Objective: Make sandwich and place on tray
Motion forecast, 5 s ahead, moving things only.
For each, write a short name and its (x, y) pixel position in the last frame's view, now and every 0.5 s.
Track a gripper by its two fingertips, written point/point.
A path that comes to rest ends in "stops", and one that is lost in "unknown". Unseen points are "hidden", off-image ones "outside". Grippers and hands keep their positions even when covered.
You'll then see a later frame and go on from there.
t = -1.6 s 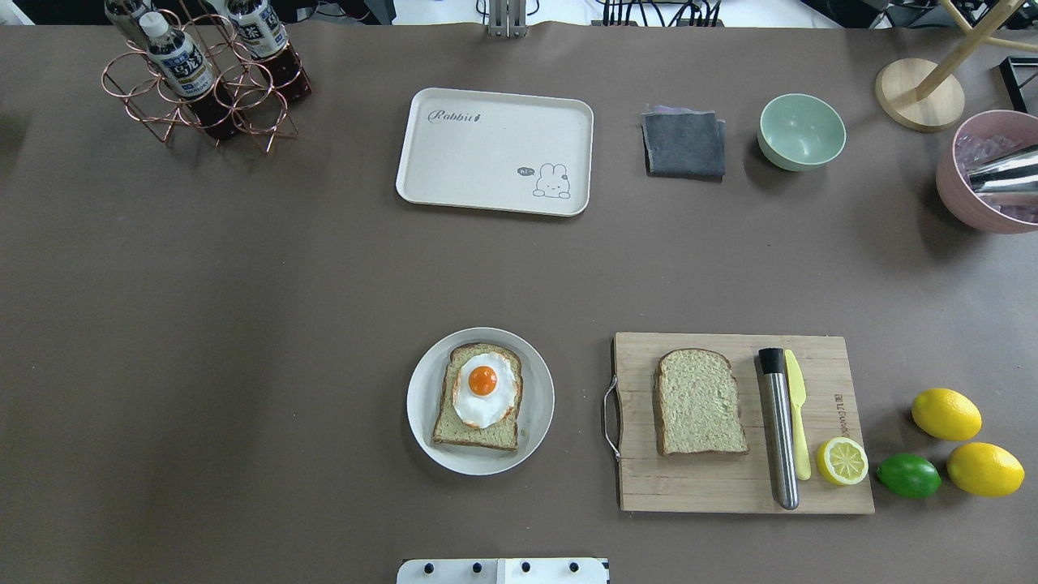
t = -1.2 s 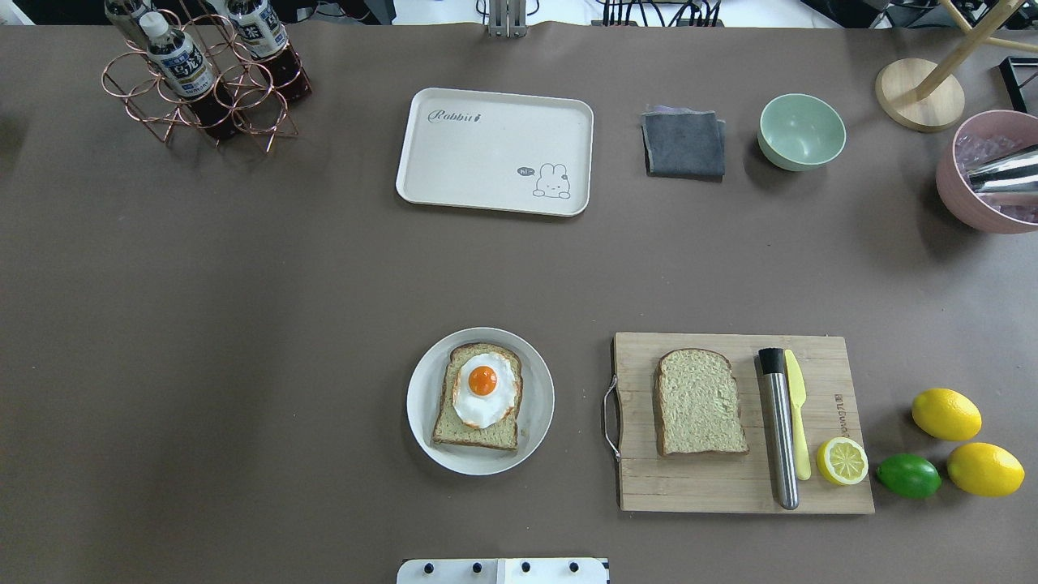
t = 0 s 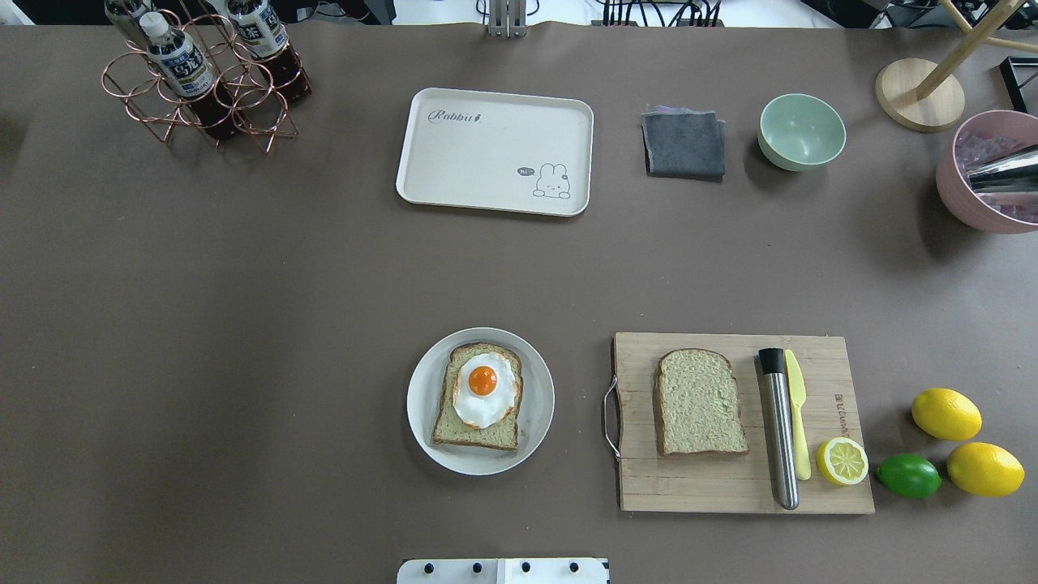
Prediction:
robot's right gripper: outside (975, 268)/(1035, 264) (844, 288)/(902, 294) (751, 337)/(808, 346) (694, 377)/(748, 385) (702, 390)/(749, 397) (702, 393)/(747, 399) (703, 396)/(746, 402) (705, 398)/(742, 403) (712, 400)/(733, 403) (708, 399)/(713, 400)

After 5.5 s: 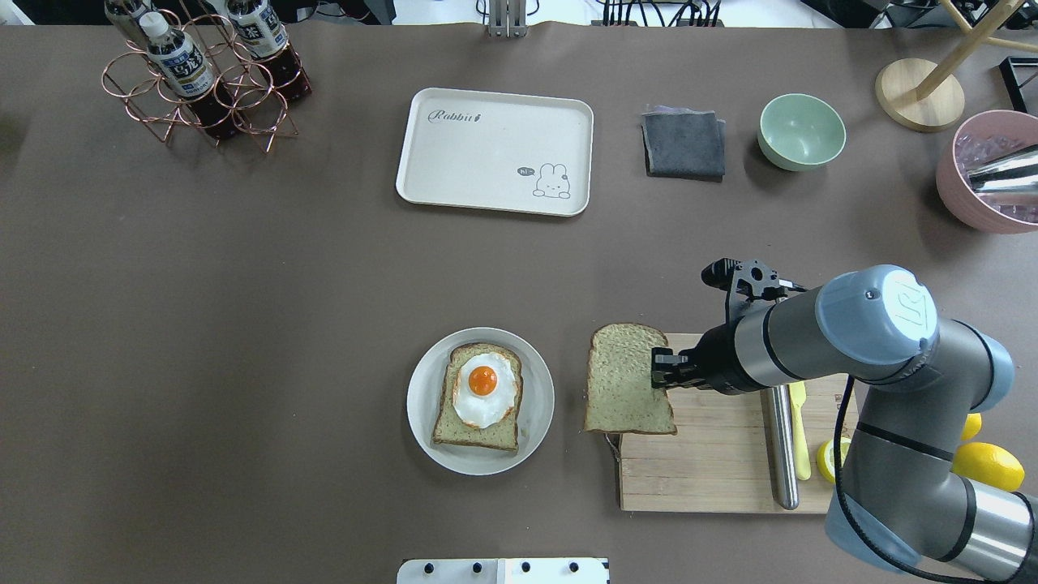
plain bread slice: (629, 381) (554, 378) (497, 384) (485, 399) (484, 409) (477, 401) (472, 390) stops
robot's right gripper: (656, 381)/(661, 382) (582, 378)/(586, 378) (526, 385)/(530, 386) (513, 402)/(518, 403) (511, 412)/(515, 412) (509, 404)/(513, 405) (495, 390)/(499, 390) (497, 388)/(501, 388) (504, 388)/(509, 388) (491, 385)/(523, 391) (519, 339)/(577, 355)

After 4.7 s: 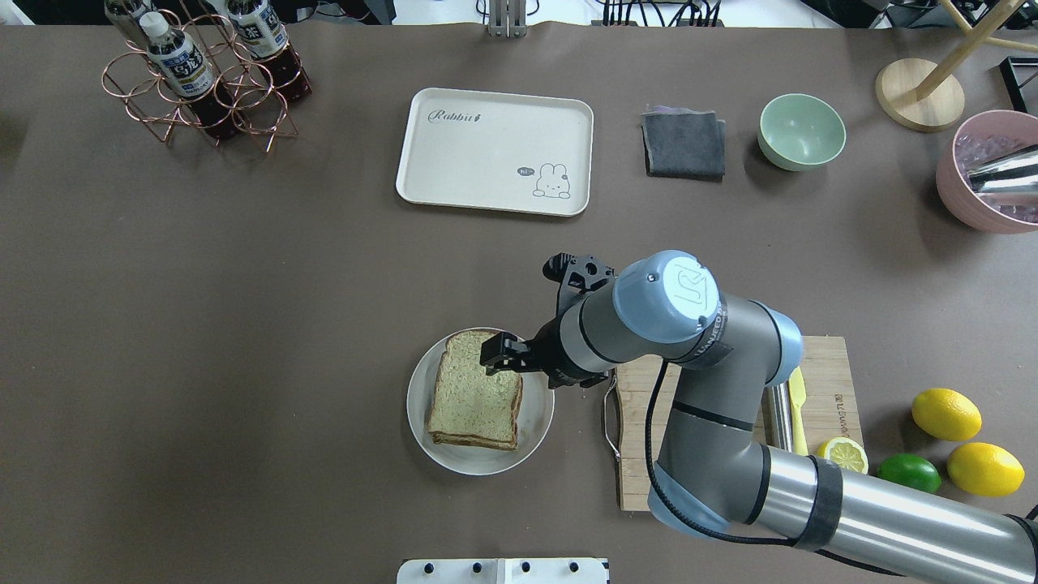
robot's left gripper: outside outside outside outside outside (36, 225)/(98, 232) (231, 281)/(285, 286) (327, 350)/(372, 357) (368, 372)/(402, 379) (393, 389)/(421, 395) (404, 397)/(428, 402)
robot's right gripper: (491, 369)/(544, 380) (564, 308)/(621, 325) (704, 267)/(760, 279) (871, 258)/(925, 262) (1003, 254)/outside outside outside outside outside outside outside

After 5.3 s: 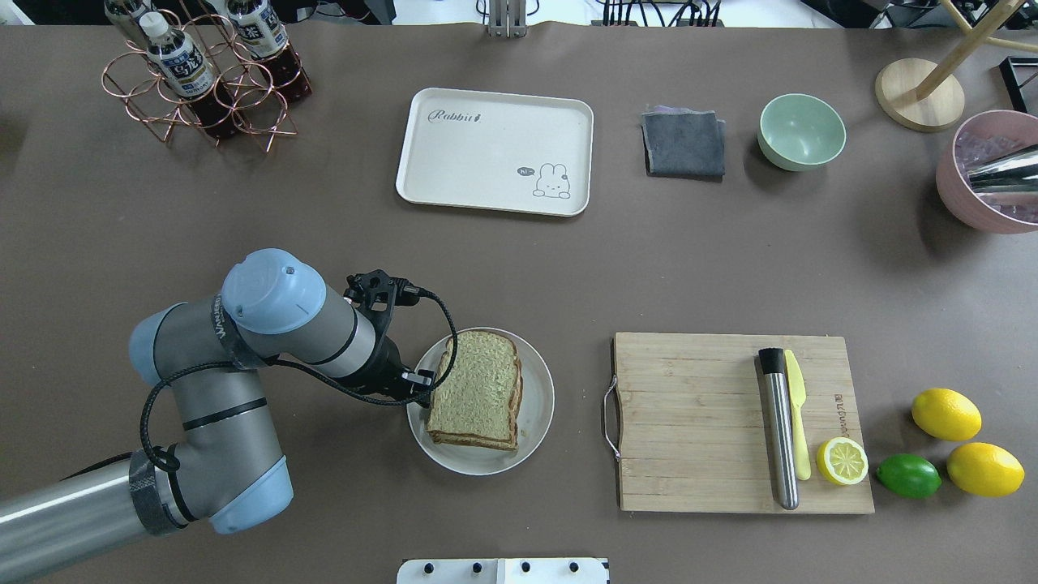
plain bread slice: (475, 388) (475, 397) (480, 373) (483, 317) (486, 246) (488, 175) (487, 147) (485, 132) (492, 136) stops
brown-crusted bread slice: (478, 397) (478, 404) (483, 379) (486, 323) (487, 252) (488, 182) (487, 154) (485, 140) (492, 144) stops
round white plate: (480, 401) (480, 406) (483, 382) (485, 326) (486, 256) (487, 186) (484, 158) (482, 142) (491, 146) stops
robot's left gripper: (406, 397)/(429, 401) (415, 398)/(418, 399) (419, 382)/(421, 382) (410, 346)/(411, 346) (410, 282)/(412, 282) (420, 196)/(422, 195) (425, 155)/(427, 155) (424, 148)/(426, 148) (434, 156)/(436, 155) (435, 156)/(438, 155) (421, 143)/(451, 137)

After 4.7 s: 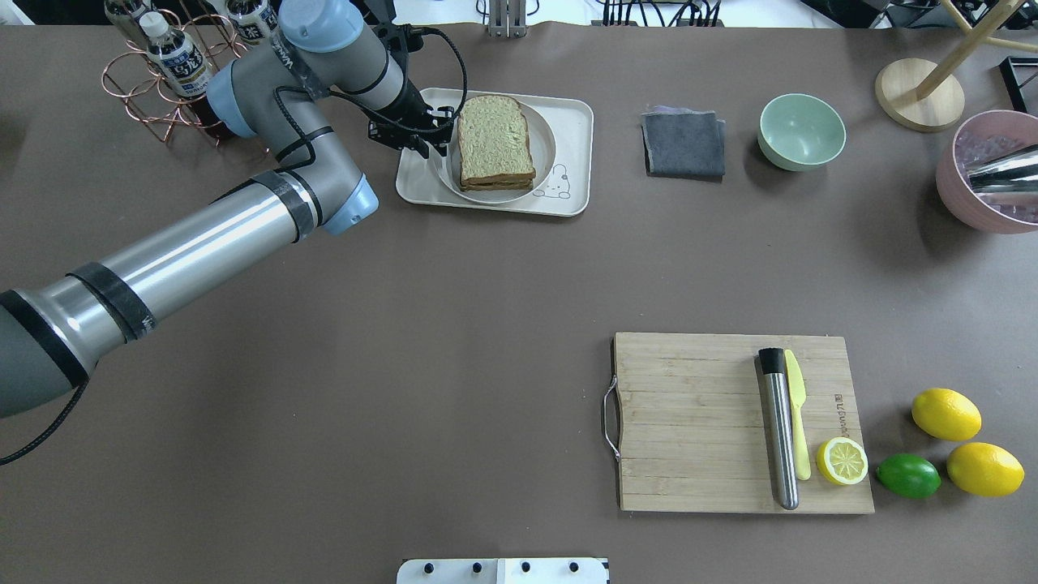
robot's left gripper: (431, 154)/(444, 152) (402, 140)/(438, 132) (308, 146)/(349, 138) (126, 132)/(172, 137) outside outside outside outside outside outside outside

